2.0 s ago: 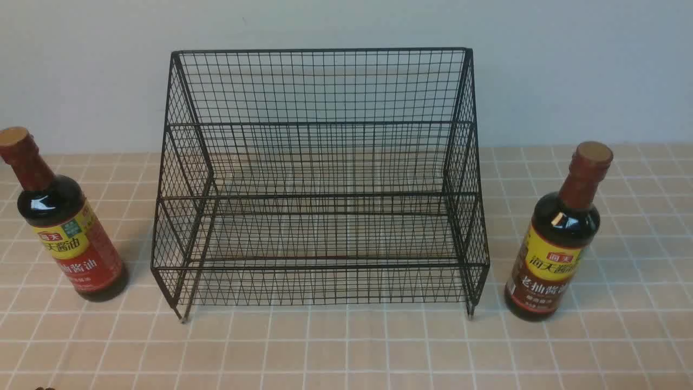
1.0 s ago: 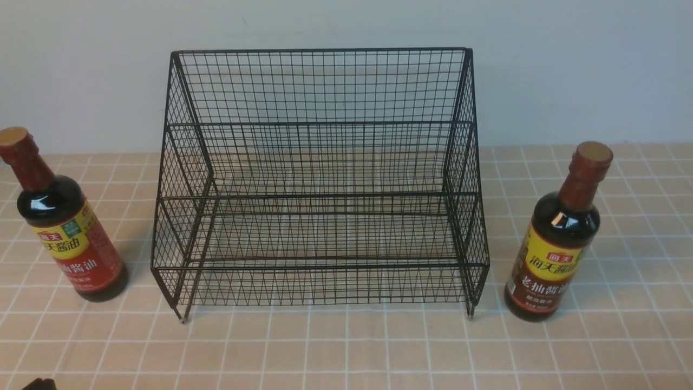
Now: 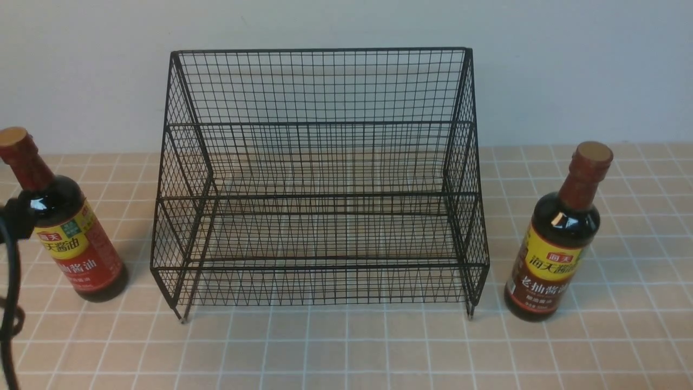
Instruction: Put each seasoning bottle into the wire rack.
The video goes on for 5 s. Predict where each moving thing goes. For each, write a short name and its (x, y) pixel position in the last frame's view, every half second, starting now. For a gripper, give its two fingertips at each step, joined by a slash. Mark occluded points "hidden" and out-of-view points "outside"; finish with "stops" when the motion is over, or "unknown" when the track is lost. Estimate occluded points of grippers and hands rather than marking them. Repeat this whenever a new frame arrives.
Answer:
soy sauce bottle with red label: (63, 222) (63, 222) (62, 222) (58, 223) (44, 198) (25, 91) (127, 82) (210, 120) (239, 163) (241, 167) (244, 169)
robot's left gripper: outside outside outside/(25, 100) outside/(53, 145) (31, 131)/(61, 131) outside outside (196, 19)/(223, 22) (244, 93)/(267, 97) (235, 66)/(272, 75) (224, 93)/(230, 96)

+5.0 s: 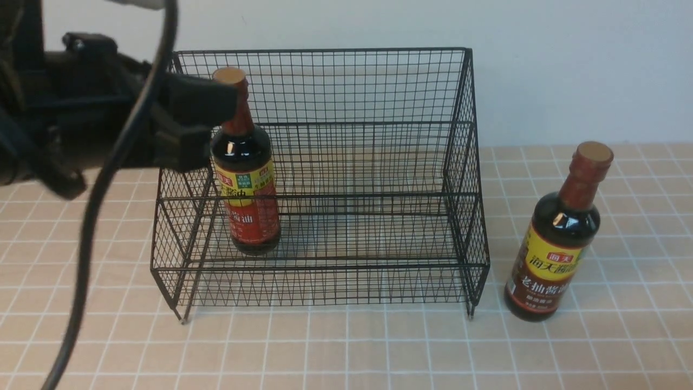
robot's left gripper: (224, 93)/(230, 96) (59, 200)/(59, 200) outside outside outside stops
robot's right gripper: outside outside outside outside outside outside outside outside outside (568, 132)/(627, 131) (533, 185)/(585, 180)

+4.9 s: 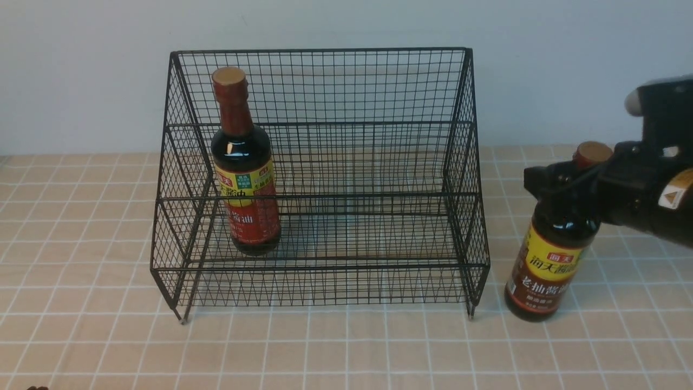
soy sauce bottle with brown label: (559, 237) (588, 230) (523, 121) (452, 74) (404, 107) (404, 139) (405, 176) (407, 181) (413, 181) stops
robot's right gripper: (535, 178)/(591, 174) (570, 175)/(597, 169) outside outside (370, 21)/(397, 10) (366, 65)/(391, 52) (365, 132)/(388, 121) (367, 128)/(407, 114) (459, 36)/(514, 20) outside outside

